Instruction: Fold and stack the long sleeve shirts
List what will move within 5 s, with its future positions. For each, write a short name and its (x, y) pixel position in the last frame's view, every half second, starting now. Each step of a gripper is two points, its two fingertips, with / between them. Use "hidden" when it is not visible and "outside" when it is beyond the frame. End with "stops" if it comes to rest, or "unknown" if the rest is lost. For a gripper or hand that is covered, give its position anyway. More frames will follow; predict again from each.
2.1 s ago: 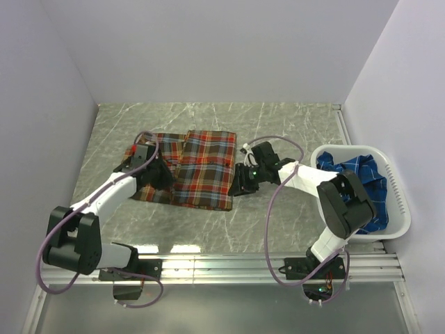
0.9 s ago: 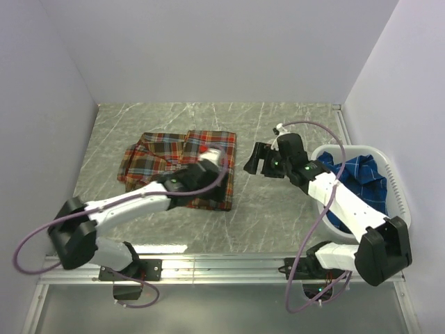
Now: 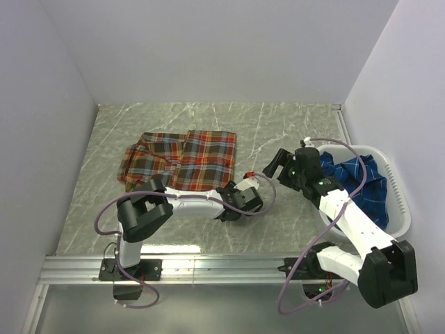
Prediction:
red and brown plaid shirt: (182, 169) (185, 171) (188, 173) (192, 173) (203, 172) (211, 171) (214, 171) (214, 172) (209, 172) (205, 171) (205, 170)
robot's left gripper: (221, 198)/(230, 205) (223, 202)/(223, 202) (231, 201)/(231, 201) (240, 196)/(241, 196) (228, 181)/(247, 185) (171, 170)/(187, 163) (178, 189)/(187, 181) (181, 188)/(185, 185) (181, 192)/(184, 189) (182, 192)/(185, 189) (177, 191)/(183, 185)
robot's right gripper: (264, 170)/(282, 179) (252, 171)/(265, 182) (232, 165)/(242, 178) (225, 168)/(232, 176) (233, 165)/(234, 166) (247, 143)/(248, 143) (244, 143)/(244, 143) (230, 142)/(230, 142) (211, 158)/(212, 157) (197, 165)/(203, 161) (188, 169)/(197, 165)

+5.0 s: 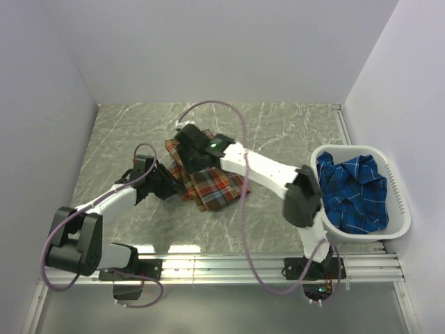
robot's left gripper: (177, 191)/(183, 185) (173, 174)/(184, 162) (182, 159)/(186, 156) (181, 155)/(185, 152) (171, 156)/(186, 149) (177, 145)/(184, 142) (176, 130)/(183, 128) (153, 127)/(166, 119) (189, 141)/(201, 136) (177, 170)/(187, 161) (174, 126)/(187, 117)
robot's right gripper: (188, 169)/(197, 165) (217, 175)/(226, 174) (217, 186)/(225, 186) (213, 195)/(220, 195) (196, 191)/(201, 191) (193, 207)/(199, 208) (192, 208)/(198, 209) (193, 190)/(199, 190) (220, 181)/(226, 183) (223, 187)/(228, 190) (213, 153)/(217, 156)

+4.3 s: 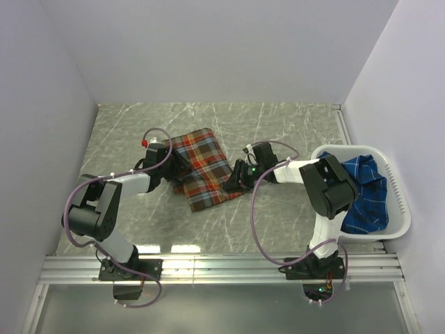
red and brown plaid shirt: (201, 169) (201, 169) (200, 168) (200, 168) (201, 169) (199, 173) (200, 174) (201, 174) (198, 166) (197, 161) (197, 161)
robot's left gripper: (179, 171)/(189, 163) (172, 142)/(184, 133) (171, 138)/(183, 129) (168, 131)/(180, 122) (171, 140)/(179, 134) (177, 135)/(184, 130) (153, 125)/(168, 112) (162, 173)/(176, 163) (172, 156)/(185, 150) (165, 141)/(182, 132) (172, 162)/(188, 150)
robot's right gripper: (224, 188)/(228, 191) (219, 169)/(223, 172) (214, 167)/(218, 170) (206, 163)/(210, 164) (181, 186)/(186, 186) (181, 197)/(185, 197) (207, 165)/(217, 162) (231, 184)/(238, 184) (211, 204)/(216, 203) (190, 194)/(198, 192) (229, 148)/(240, 149)

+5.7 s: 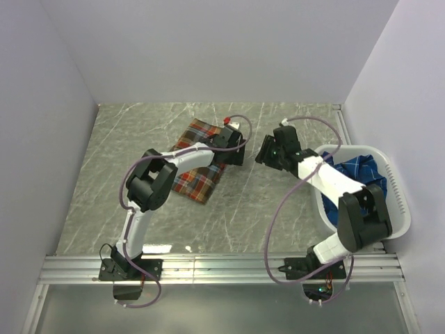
red and brown plaid shirt: (197, 161) (195, 169) (192, 177) (192, 175) (193, 170) stops
robot's left gripper: (222, 158)/(240, 161) (209, 184)/(225, 191) (165, 182)/(185, 176) (151, 197)/(168, 185) (151, 171)/(167, 158) (190, 163)/(213, 165) (216, 186)/(230, 198) (224, 191)/(226, 192) (222, 186)/(223, 186) stops
robot's right gripper: (256, 159)/(267, 163) (256, 163)/(266, 167) (232, 172)/(241, 174) (233, 181)/(233, 181) (227, 190)/(228, 191) (241, 162)/(260, 165) (266, 161)/(286, 169) (266, 164)/(285, 173) (240, 167)/(254, 179) (225, 168)/(236, 181) (225, 167)/(234, 180)

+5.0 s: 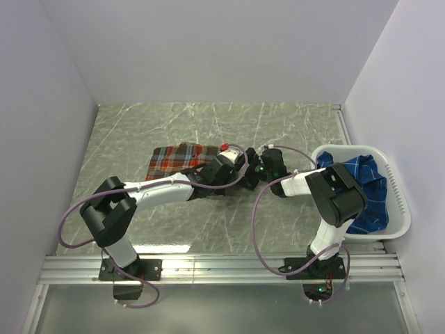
red and brown plaid shirt: (193, 170) (192, 171) (192, 172) (199, 169) (225, 162) (257, 148) (239, 153) (218, 165) (204, 183) (200, 190) (200, 191)
robot's left gripper: (223, 185)/(223, 185) (224, 188)/(224, 188) (220, 185)/(228, 188) (161, 143)/(180, 139) (145, 157)/(164, 150) (141, 155)/(159, 148) (127, 154)/(146, 144) (120, 154)/(138, 143) (120, 153)/(137, 141) (119, 150)/(138, 136) (138, 184)/(152, 171)
robot's right gripper: (225, 166)/(234, 180) (214, 163)/(222, 174) (217, 170)/(217, 170) (225, 157)/(225, 157) (248, 148)/(248, 148) (276, 108)/(276, 108) (222, 142)/(222, 142) (196, 173)/(195, 172) (180, 205)/(180, 194) (167, 210)/(173, 192) (205, 199)/(213, 189)

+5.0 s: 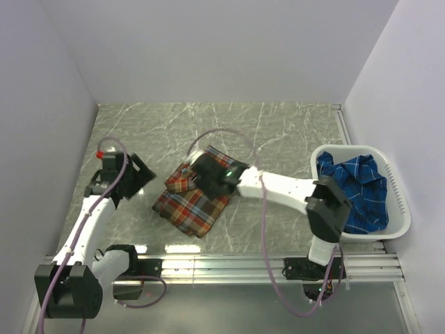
red and brown plaid shirt: (200, 191) (200, 191) (198, 190) (194, 188) (191, 188) (188, 187) (189, 172) (189, 165) (189, 164) (189, 162) (180, 151)
robot's left gripper: (141, 188)/(155, 175) (164, 205)/(179, 196) (172, 193)/(172, 193) (147, 194)/(157, 191) (154, 175)/(173, 166) (154, 196)/(170, 186) (155, 176)/(171, 167) (149, 149)/(166, 136) (173, 199)/(185, 181) (190, 189)/(196, 174) (181, 171)/(182, 170)
robot's right gripper: (208, 194)/(217, 185) (223, 180)/(233, 176) (228, 175)/(238, 173) (235, 169)/(245, 169) (231, 170)/(242, 175) (232, 177)/(232, 177) (233, 178)/(245, 178) (242, 166)/(259, 167) (240, 172)/(258, 173) (241, 173)/(258, 173) (244, 174)/(261, 174)

